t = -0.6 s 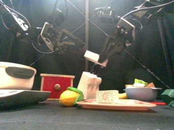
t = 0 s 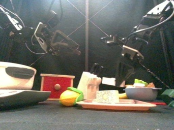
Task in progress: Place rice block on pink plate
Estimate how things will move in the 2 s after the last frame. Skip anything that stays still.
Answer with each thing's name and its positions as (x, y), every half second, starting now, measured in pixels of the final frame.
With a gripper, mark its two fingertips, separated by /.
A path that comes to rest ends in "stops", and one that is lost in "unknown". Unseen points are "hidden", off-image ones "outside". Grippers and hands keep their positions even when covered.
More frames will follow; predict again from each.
white rice block: (113, 82) (117, 97) (120, 99) stops
left gripper: (79, 46)/(80, 53) (79, 46)/(80, 53) (80, 46)/(79, 54) (76, 49)/(74, 57) (73, 51)/(71, 58)
right gripper: (118, 87)/(117, 84) (121, 100)/(120, 97) (127, 92)/(120, 92) (119, 78)/(112, 77) (109, 68)/(102, 67)

